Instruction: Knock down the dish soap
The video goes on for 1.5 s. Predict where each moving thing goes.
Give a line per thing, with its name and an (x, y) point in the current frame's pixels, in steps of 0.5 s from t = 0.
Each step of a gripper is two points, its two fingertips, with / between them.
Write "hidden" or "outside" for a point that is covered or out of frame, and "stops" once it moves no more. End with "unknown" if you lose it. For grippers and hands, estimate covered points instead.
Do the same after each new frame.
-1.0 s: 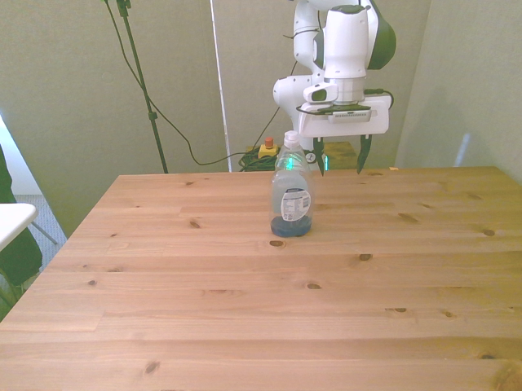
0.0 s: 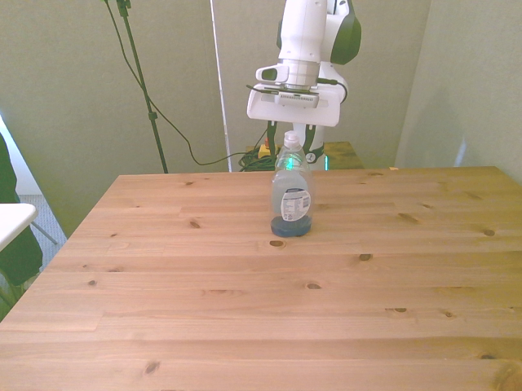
clear dish soap bottle with blue liquid: (291, 190) (292, 190) (297, 215) (303, 251)
gripper: (273, 159)/(300, 161) (279, 166)/(291, 167) (296, 181)/(297, 181) (303, 208)/(303, 208)

